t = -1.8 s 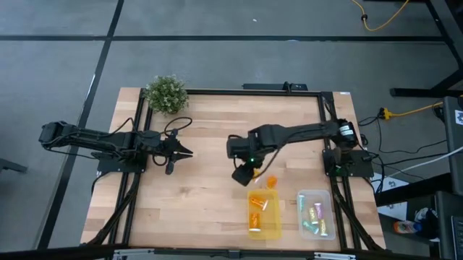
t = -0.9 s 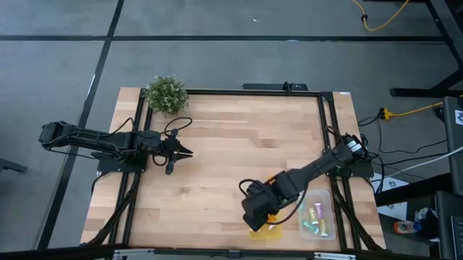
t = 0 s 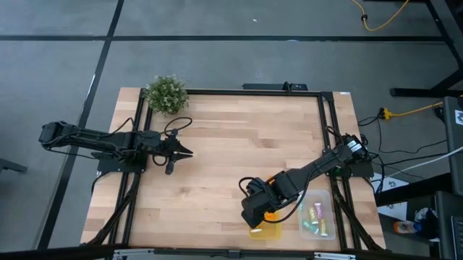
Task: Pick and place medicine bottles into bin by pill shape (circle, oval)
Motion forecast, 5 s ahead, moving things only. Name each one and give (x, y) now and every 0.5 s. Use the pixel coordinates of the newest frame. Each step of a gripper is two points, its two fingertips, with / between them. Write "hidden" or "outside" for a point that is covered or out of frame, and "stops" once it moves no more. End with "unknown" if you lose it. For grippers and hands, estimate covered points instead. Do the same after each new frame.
orange pill bottle: (271, 183) (271, 183) hidden hidden hidden hidden hidden hidden hidden (262, 165) (262, 166)
robot's right gripper: (256, 215)/(267, 206) (258, 212)/(270, 204) (267, 203)/(279, 194) (274, 190)/(285, 181) (277, 188)/(287, 180) (271, 184)/(282, 178) (268, 177)/(279, 171) (270, 180)/(281, 174) (269, 175)/(281, 170) (265, 159)/(277, 156) (258, 160)/(269, 155)

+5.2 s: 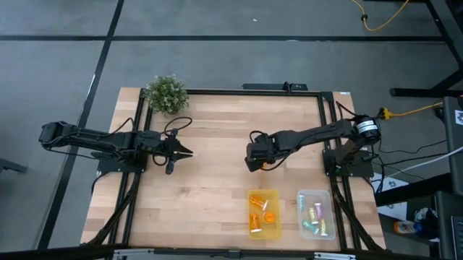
robot's right gripper: (258, 162)/(269, 158) (254, 163)/(265, 159) (256, 171)/(261, 160) (258, 171)/(262, 160) (255, 172)/(260, 161) (255, 171)/(260, 165) (249, 171)/(255, 164) (245, 175)/(251, 168) (265, 191)/(272, 185) (274, 199)/(281, 193) (259, 213)/(267, 206)

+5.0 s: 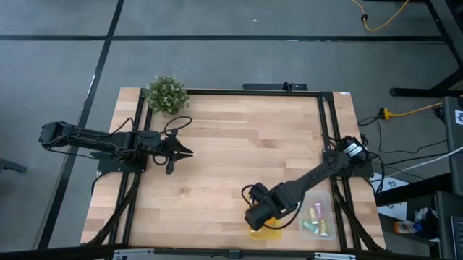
robot's left gripper: (193, 153)/(193, 155) (194, 152)/(194, 155) (189, 151)/(189, 153) (184, 149)/(184, 151) stops
robot's right gripper: (259, 213)/(267, 206) (261, 218)/(268, 207) (270, 210)/(276, 198) (274, 195)/(280, 183) (256, 175)/(259, 161) (269, 170)/(268, 156) (279, 173)/(276, 159) (290, 159)/(289, 146) (296, 156)/(295, 143) (306, 151)/(304, 138) (298, 157)/(296, 145)

